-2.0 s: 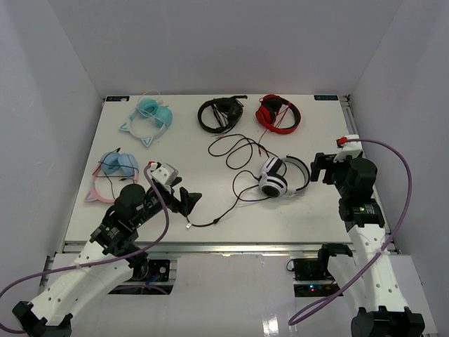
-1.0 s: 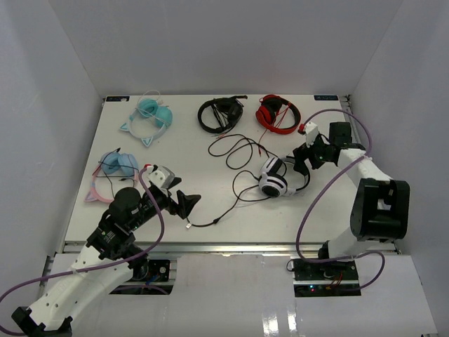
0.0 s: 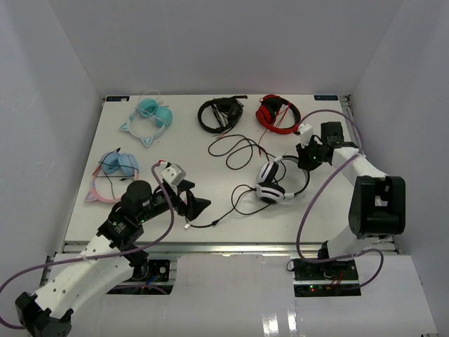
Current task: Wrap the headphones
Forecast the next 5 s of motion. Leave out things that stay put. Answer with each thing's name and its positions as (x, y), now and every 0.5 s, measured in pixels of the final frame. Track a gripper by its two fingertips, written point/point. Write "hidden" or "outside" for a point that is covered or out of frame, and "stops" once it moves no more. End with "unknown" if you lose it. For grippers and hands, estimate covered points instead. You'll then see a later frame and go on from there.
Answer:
white and black headphones: (277, 180) (289, 109) (289, 105) (294, 99) (298, 103) (298, 118) (300, 122) (282, 120) (280, 112) (278, 114) (272, 122)
robot's left gripper: (196, 185)/(211, 201) (217, 185)/(228, 206) (235, 180)/(245, 202) (254, 155)/(256, 158) (226, 79)/(226, 79) (234, 156)/(234, 156) (248, 158)/(248, 158) (271, 183)/(271, 183) (271, 192)/(271, 192) (277, 190)/(277, 190) (277, 204)/(277, 204)
robot's right gripper: (299, 165)/(299, 164) (326, 86)/(327, 86) (325, 84)/(326, 84) (325, 83)/(326, 83) (334, 87)/(335, 87) (329, 107)/(330, 107) (334, 112)/(335, 112) (323, 118)/(324, 118) (317, 112)/(317, 112) (312, 119)/(313, 119) (308, 117)/(309, 117)

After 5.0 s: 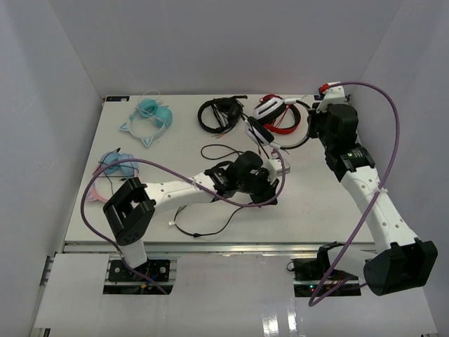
white and black headphones: (272, 122) (289, 118) (282, 121) (285, 114) (286, 110) (286, 111) (285, 112) (287, 107) (289, 100) (293, 108) (263, 190)
robot's left gripper: (277, 202)/(277, 202) (269, 211)/(269, 211) (253, 193)/(262, 207) (244, 193)/(254, 215) (255, 206)/(258, 229) (237, 197)/(243, 223) (229, 195)/(244, 206) (249, 195)/(251, 218) (254, 190)/(255, 209) (246, 197)/(246, 197) (228, 143)/(228, 143)
robot's right gripper: (309, 117)/(310, 117) (323, 109)/(323, 109) (306, 113)/(306, 113) (310, 107)/(310, 107) (312, 110)/(313, 110) (313, 112)/(313, 112) (309, 111)/(310, 111) (308, 103)/(308, 102) (310, 95)/(310, 95) (310, 101)/(310, 101) (280, 152)/(280, 151)

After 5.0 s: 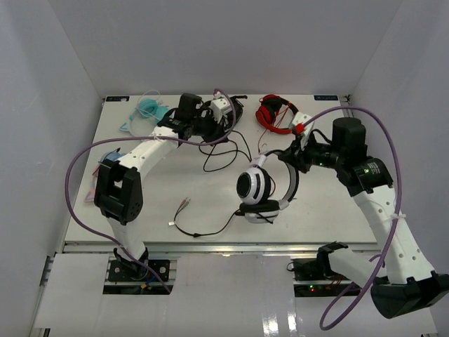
white and black headphones: (263, 190) (260, 184) (257, 145) (262, 128) (266, 111) (270, 106) (271, 116) (276, 117) (281, 104) (290, 111) (294, 120)
robot's left gripper: (228, 140)/(228, 140) (234, 123)/(234, 123) (234, 129)/(234, 129) (263, 163)/(263, 163) (249, 177)/(259, 187) (228, 185)/(239, 206) (248, 165)/(257, 184) (256, 172)/(256, 172) (250, 190)/(250, 190) (227, 179)/(227, 179) (223, 178)/(223, 178)
robot's right gripper: (279, 155)/(279, 155) (284, 155)/(284, 154) (289, 126)/(290, 126) (288, 113)/(289, 113) (297, 109)/(298, 110) (302, 105)/(303, 105) (299, 107)/(300, 107) (303, 106)/(303, 106) (313, 104)/(314, 104) (319, 104)/(320, 104) (324, 108)/(325, 108)

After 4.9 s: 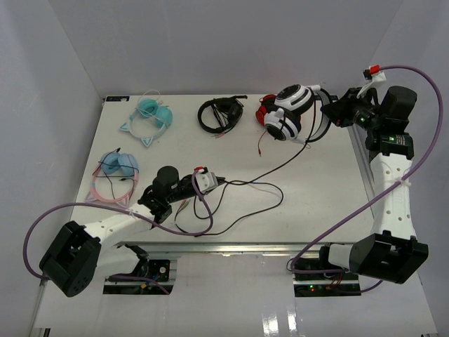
white and black headphones: (294, 113) (295, 138) (276, 192) (257, 171) (252, 136) (255, 119) (260, 115) (260, 121) (266, 129) (273, 158) (276, 181)
robot's left gripper: (226, 180)/(226, 180) (217, 172)/(217, 172) (222, 141)/(222, 141) (232, 154)/(232, 154) (252, 161)/(252, 161) (262, 164)/(268, 172) (246, 191)/(254, 206) (251, 183)/(260, 202) (258, 189)/(258, 189) (229, 172)/(229, 172) (229, 154)/(229, 154)
robot's right gripper: (322, 107)/(323, 107) (315, 115)/(316, 115) (293, 155)/(293, 154) (279, 138)/(279, 138) (275, 108)/(276, 107) (284, 115)/(285, 115) (292, 110)/(293, 110) (291, 112)/(292, 112) (291, 115)/(291, 115) (299, 127)/(299, 126) (302, 154)/(302, 153)

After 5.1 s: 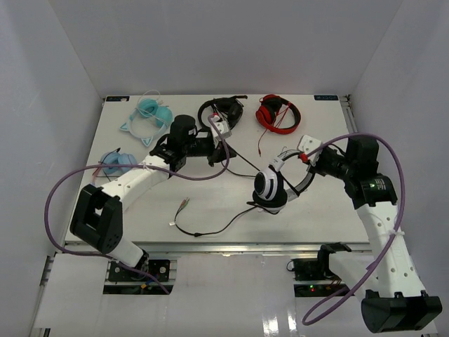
white and black headphones: (276, 183) (261, 169) (257, 141) (260, 122) (265, 113) (263, 115) (262, 118) (266, 118) (271, 119) (275, 121) (275, 143)
robot's left gripper: (235, 153)/(235, 153) (245, 157)/(245, 157) (261, 171)/(264, 173) (267, 193)/(273, 203) (267, 184)/(274, 192) (270, 181)/(280, 201) (273, 176)/(279, 194) (276, 187)/(276, 187) (241, 190)/(241, 190) (239, 195)/(239, 195) (229, 181)/(229, 181)
robot's right gripper: (300, 154)/(300, 153) (283, 134)/(283, 134) (287, 122)/(288, 122) (291, 114)/(292, 114) (299, 108)/(300, 108) (297, 109)/(298, 109) (293, 111)/(294, 111) (298, 110)/(298, 110) (302, 112)/(303, 112) (308, 112)/(309, 112) (301, 119)/(301, 118)

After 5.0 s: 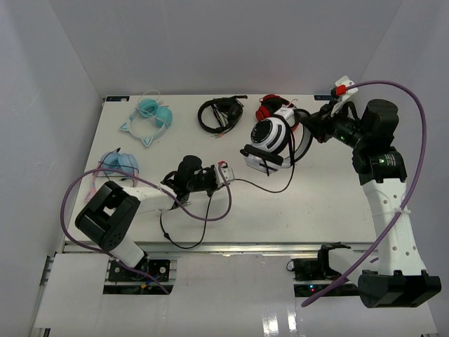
white and black headphones: (274, 140) (283, 176) (288, 188) (274, 162) (260, 130) (260, 125) (259, 133) (259, 141) (265, 150) (274, 178) (273, 178)
robot's left gripper: (230, 182)/(230, 182) (217, 165)/(217, 165) (229, 135)/(229, 135) (252, 149)/(252, 149) (283, 163)/(283, 164) (273, 196)/(280, 210) (243, 207)/(250, 224) (251, 198)/(255, 209) (234, 197)/(234, 197) (225, 177)/(225, 177) (235, 147)/(235, 147)
robot's right gripper: (301, 118)/(302, 118) (300, 139)/(301, 138) (306, 157)/(306, 156) (301, 139)/(301, 138) (289, 124)/(289, 124) (295, 119)/(296, 119) (285, 120)/(285, 120) (283, 122)/(284, 122) (286, 124)/(287, 123) (290, 143)/(290, 142) (298, 153)/(299, 152)

